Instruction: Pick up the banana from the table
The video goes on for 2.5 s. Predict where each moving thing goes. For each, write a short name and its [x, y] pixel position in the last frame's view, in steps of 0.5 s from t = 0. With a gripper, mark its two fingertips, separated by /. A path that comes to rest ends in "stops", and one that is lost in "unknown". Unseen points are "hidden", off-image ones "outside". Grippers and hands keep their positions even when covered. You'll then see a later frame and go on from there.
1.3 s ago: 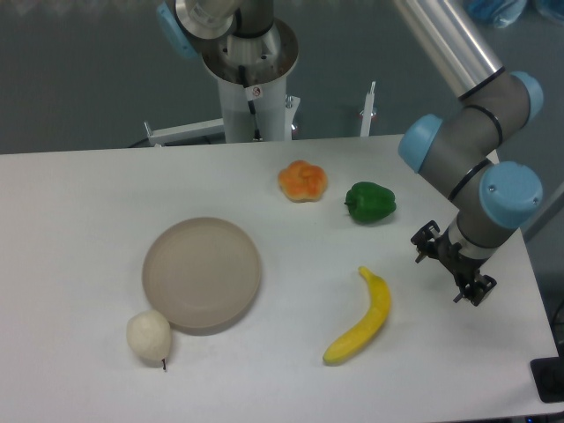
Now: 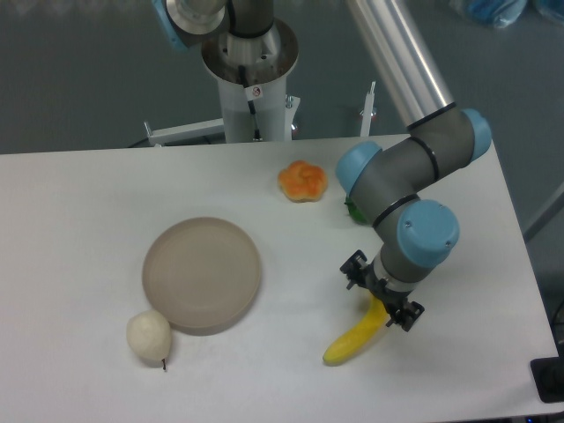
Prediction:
yellow banana: [367, 323] [366, 323] [364, 321] [364, 319] [369, 315] [407, 290]
black robot gripper: [349, 287]/[389, 325] [336, 298]/[378, 332] [336, 307]/[380, 338] [346, 313]/[380, 337] [363, 315]/[382, 329] [401, 291]/[422, 304]

